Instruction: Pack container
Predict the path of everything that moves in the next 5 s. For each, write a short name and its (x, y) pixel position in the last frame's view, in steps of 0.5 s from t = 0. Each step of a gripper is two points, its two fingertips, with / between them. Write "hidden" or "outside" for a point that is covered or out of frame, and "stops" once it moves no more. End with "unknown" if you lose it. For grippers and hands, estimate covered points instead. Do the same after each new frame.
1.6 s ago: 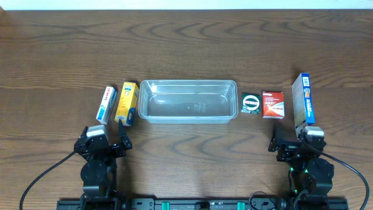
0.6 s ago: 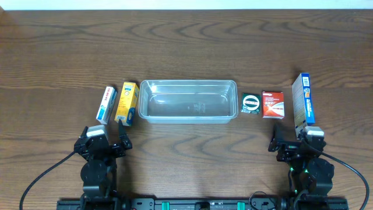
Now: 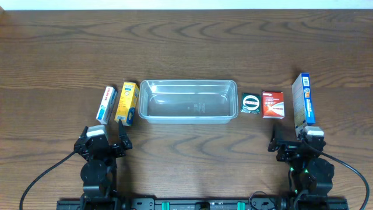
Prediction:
blue Kool Fever box: (303, 104) (303, 104) (303, 104) (303, 104) (303, 104) (302, 104) (297, 102) (272, 87) (200, 89) (198, 94) (202, 97)
right gripper: (276, 124)/(307, 128) (281, 116)/(314, 121) (287, 104)/(322, 111) (294, 86)/(328, 94) (292, 88)/(321, 95) (291, 92)/(315, 96) (292, 90)/(305, 92) (266, 84)/(280, 82) (197, 101)/(206, 86) (190, 104)/(196, 89) (189, 104)/(195, 89)

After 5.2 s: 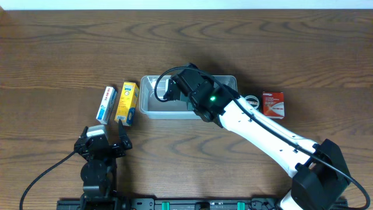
red medicine box: (273, 105) (273, 105) hidden (273, 105) (273, 105) (273, 105) (276, 106) (261, 95) (247, 84) (222, 80) (182, 86)
right gripper: (189, 105)/(195, 88) (191, 104)/(199, 84) (225, 93)/(248, 77) (254, 93)/(280, 91) (264, 97)/(290, 101) (262, 98)/(288, 101) (264, 99)/(288, 103) (251, 96)/(273, 92) (239, 93)/(257, 80) (217, 93)/(232, 75) (182, 98)/(193, 79)

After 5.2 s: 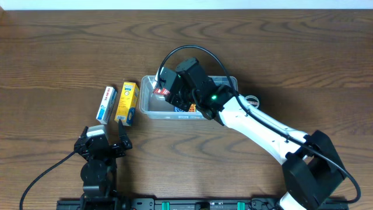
red medicine box: (166, 89) (162, 99) stops
small dark green box: (251, 103) (251, 103) (251, 103) (251, 103) (251, 103) (251, 103) (255, 103) (251, 92) (199, 71) hidden hidden
right gripper: (167, 100)/(177, 81) (164, 113)/(173, 87) (184, 103)/(198, 82) (249, 88)/(278, 88) (249, 90)/(274, 97) (240, 94)/(265, 99) (247, 98)/(265, 100) (244, 90)/(261, 90) (197, 84)/(209, 69) (165, 95)/(175, 81) (190, 87)/(207, 73)

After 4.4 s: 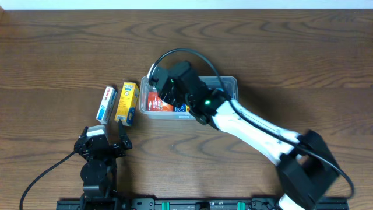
left gripper: (86, 127)/(120, 120) (86, 127)/(120, 120) (86, 127)/(120, 120) (86, 127)/(120, 120) (86, 127)/(120, 120) (90, 124)/(123, 119) (86, 119)/(125, 115) (69, 91)/(111, 87) (67, 91)/(108, 86) (84, 94)/(121, 93) (99, 97)/(129, 98)
right gripper: (160, 97)/(168, 82) (185, 88)/(201, 74) (210, 80)/(233, 66) (261, 70)/(290, 74) (282, 69)/(312, 86) stops

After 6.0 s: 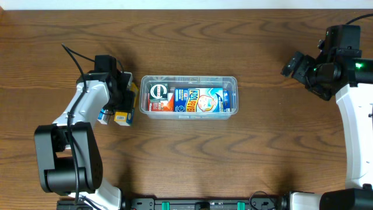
yellow medicine box: (126, 104) (118, 99) (119, 81) (150, 76) (179, 83) (208, 90) stops
left gripper: (118, 100)/(135, 103) (110, 97)/(127, 98) (107, 90)/(126, 93) (138, 84)/(153, 93) (168, 83)/(177, 96) (198, 82)/(202, 100) (194, 78)/(204, 103) (112, 84)/(144, 90) (93, 94)/(123, 95) (97, 98)/(117, 100) (98, 101)/(112, 102)

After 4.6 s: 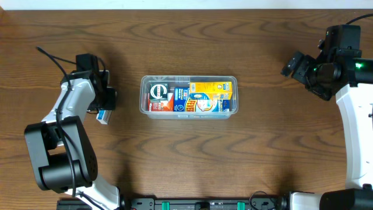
white Panadol box: (106, 105) (104, 107) hidden hidden hidden (213, 104) stops
left gripper: (98, 99)/(116, 101) (98, 102)/(111, 102) (127, 93)/(139, 100) (169, 92)/(177, 103) (199, 93)/(204, 106) (199, 91)/(207, 104) (164, 97)/(182, 107) (104, 108)/(138, 111) (91, 110)/(128, 112) stops

